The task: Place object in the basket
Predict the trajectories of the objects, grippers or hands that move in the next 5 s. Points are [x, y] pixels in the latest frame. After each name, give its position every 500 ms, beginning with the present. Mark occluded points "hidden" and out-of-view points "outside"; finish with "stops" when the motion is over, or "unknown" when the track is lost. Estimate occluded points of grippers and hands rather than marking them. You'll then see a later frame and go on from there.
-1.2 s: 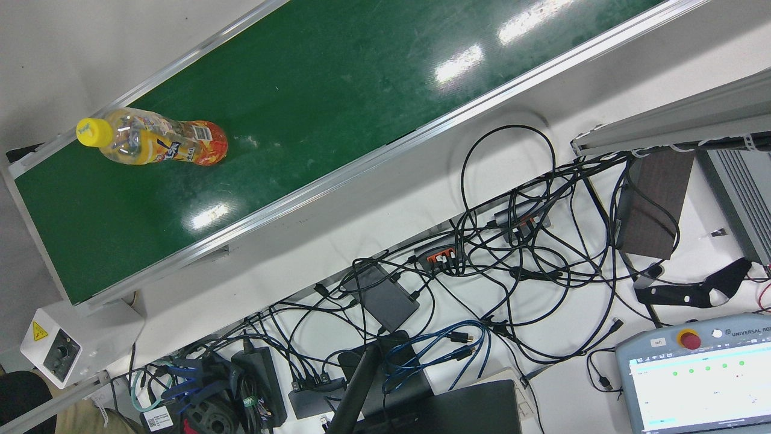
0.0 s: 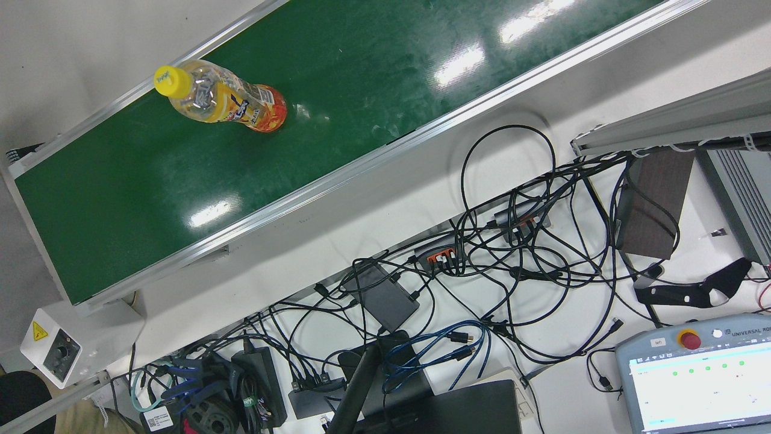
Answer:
plastic bottle with yellow cap: [224, 98] [260, 76] [292, 58] [323, 42] [354, 25] [389, 15] [427, 8] hidden hidden hidden hidden

